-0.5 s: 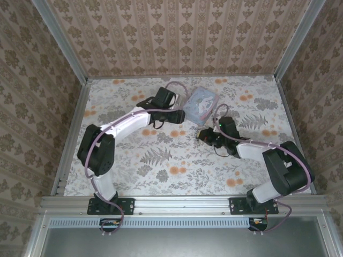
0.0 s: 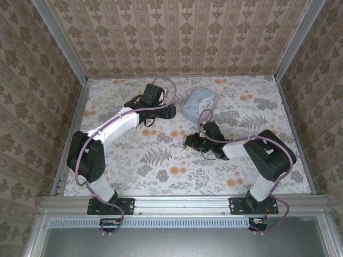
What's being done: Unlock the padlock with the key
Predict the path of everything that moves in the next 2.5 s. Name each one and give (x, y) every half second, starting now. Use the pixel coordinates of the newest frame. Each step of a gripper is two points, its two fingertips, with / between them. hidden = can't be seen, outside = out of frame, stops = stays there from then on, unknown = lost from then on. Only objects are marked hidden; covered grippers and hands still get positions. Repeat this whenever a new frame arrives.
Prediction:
robot's left gripper: (160, 110)/(173, 111) (156, 109)/(171, 110) (126, 100)/(146, 99) (96, 111)/(116, 107) (100, 125)/(119, 123) (103, 123)/(122, 122)
robot's right gripper: (185, 141)/(186, 142) (214, 119)/(222, 127) (243, 104)/(258, 114) (247, 115)/(265, 122) (233, 121)/(251, 124) (229, 117)/(247, 117)

